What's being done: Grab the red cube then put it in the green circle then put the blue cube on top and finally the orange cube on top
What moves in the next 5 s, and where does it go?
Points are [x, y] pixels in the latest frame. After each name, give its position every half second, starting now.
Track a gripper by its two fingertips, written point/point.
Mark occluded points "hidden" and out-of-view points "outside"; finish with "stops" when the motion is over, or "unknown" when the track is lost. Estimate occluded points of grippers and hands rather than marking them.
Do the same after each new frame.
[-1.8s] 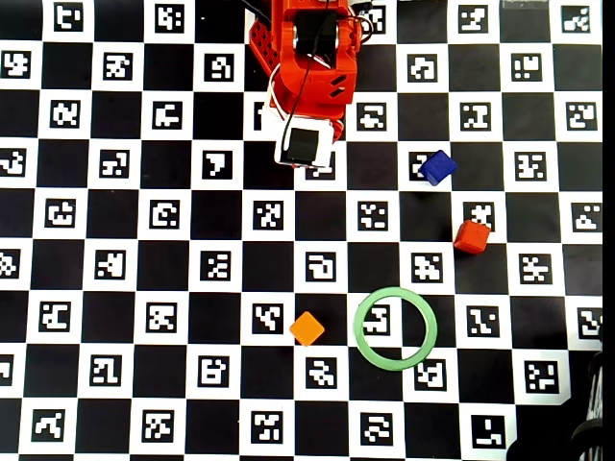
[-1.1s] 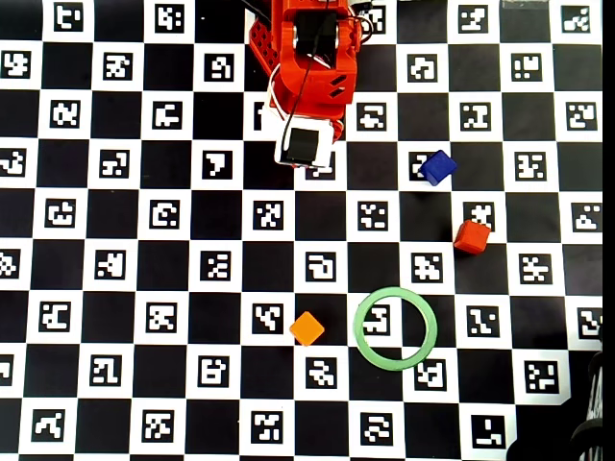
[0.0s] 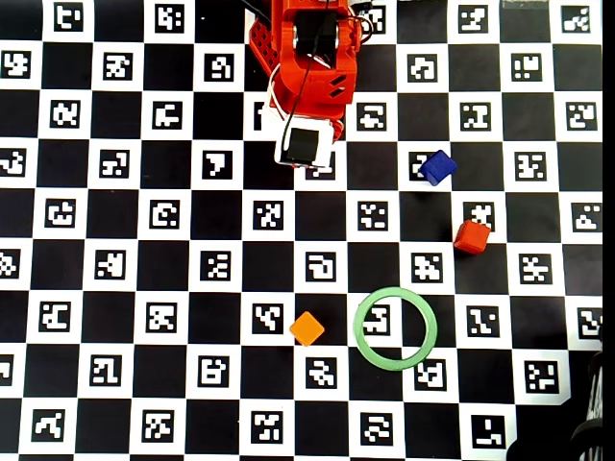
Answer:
red robot gripper: [309, 123]/[318, 125] [309, 123]/[318, 125] [309, 123]/[319, 125] [316, 121]/[327, 124] [364, 113]/[383, 119] [436, 139]/[480, 163] [468, 177]/[523, 205] [473, 199]/[532, 225] [473, 215]/[535, 239] [468, 220]/[527, 245] [462, 225]/[518, 250]

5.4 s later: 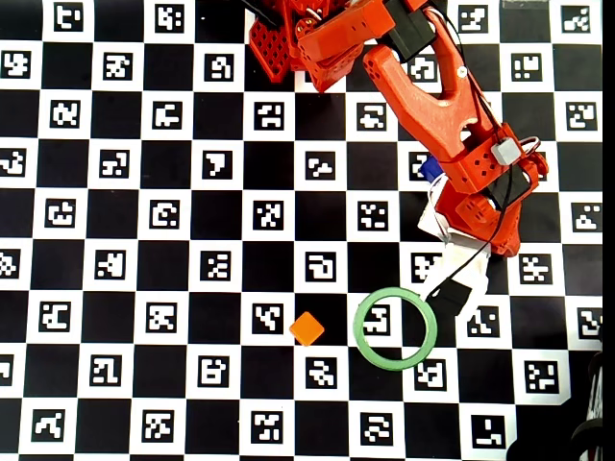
red robot gripper: [458, 230]/[511, 255] [458, 230]/[490, 245] [452, 235]/[478, 252] [445, 240]/[468, 263] [436, 256]/[455, 284] [418, 308]/[428, 338] [403, 326]/[407, 358] [398, 319]/[401, 352] [398, 315]/[402, 349] [398, 312]/[402, 347] [398, 311]/[402, 360]

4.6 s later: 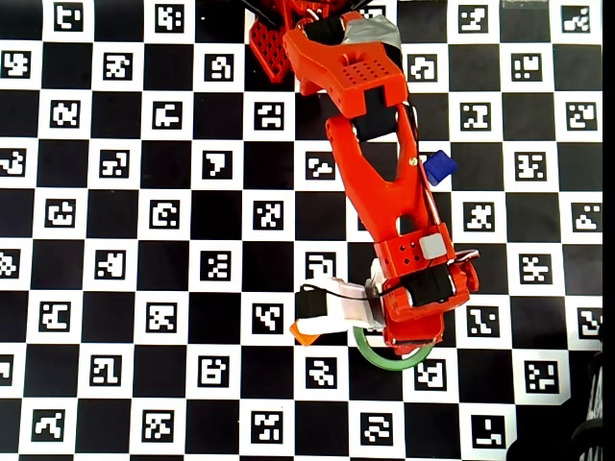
red robot gripper: [398, 311]/[402, 347] [398, 311]/[403, 363] [398, 310]/[403, 379] [400, 272]/[413, 345] [403, 224]/[425, 299] [415, 172]/[448, 245] [430, 157]/[475, 217] [434, 156]/[487, 206] [432, 156]/[485, 203] [430, 156]/[482, 201] [430, 157]/[479, 198]

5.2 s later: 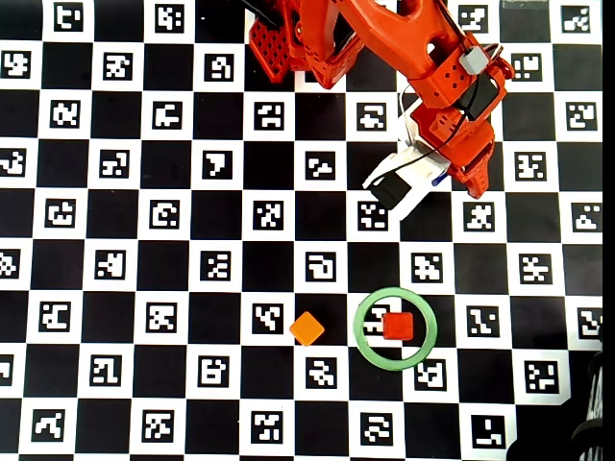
blue cube: [438, 167] [441, 171] [442, 171] [441, 168] hidden [430, 191] [421, 220] [412, 249] [412, 275] [409, 302] [405, 318]
red robot gripper: [430, 157]/[478, 197] [430, 160]/[460, 185] [431, 161]/[454, 181] [430, 158]/[454, 179] [429, 162]/[452, 182] [420, 180]/[444, 205] [413, 207]/[434, 235] [406, 235]/[423, 266] [407, 261]/[425, 295] [406, 287]/[420, 324] [403, 303]/[412, 340]

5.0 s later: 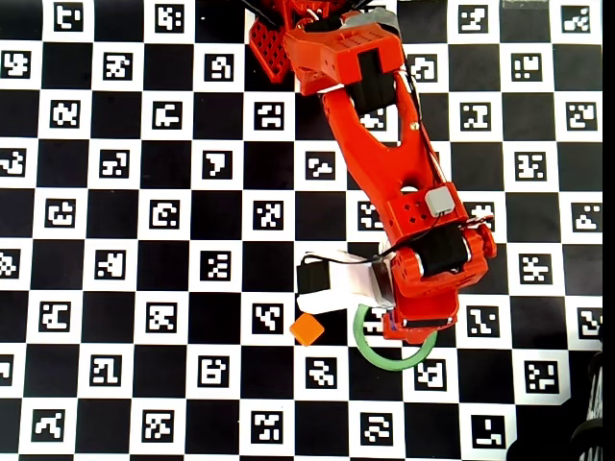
blue cube: [405, 318] [408, 331] [404, 328] stops
red robot gripper: [403, 303]/[412, 340] [406, 315]/[417, 353] [403, 313]/[414, 351] [402, 310]/[411, 350] [401, 310]/[411, 359] [400, 307]/[411, 374] [390, 300]/[390, 373] [366, 290]/[338, 364] [331, 293]/[294, 363] [325, 309]/[287, 378] [319, 312]/[277, 376]

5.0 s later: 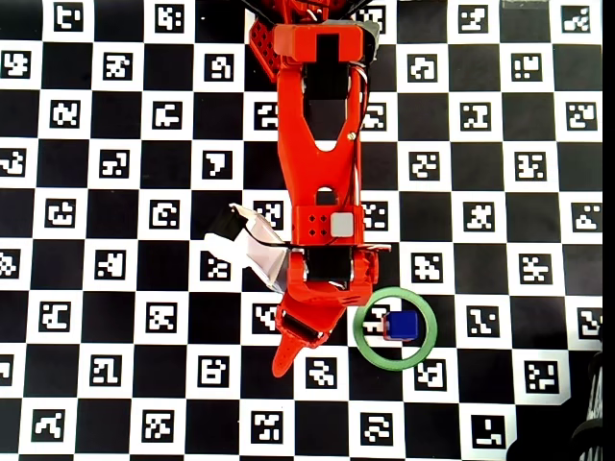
orange cube: hidden hidden hidden hidden hidden hidden hidden [338, 312] [393, 305] [434, 307] [430, 313]
red robot gripper: [319, 312]/[277, 376] [317, 316]/[274, 377] [317, 317]/[273, 378] [317, 317]/[283, 364] [316, 316]/[292, 350] [315, 312]/[296, 342] [313, 304]/[295, 338] [342, 296]/[333, 332] [394, 287]/[395, 325] [432, 290]/[439, 329] [428, 297]/[434, 335]

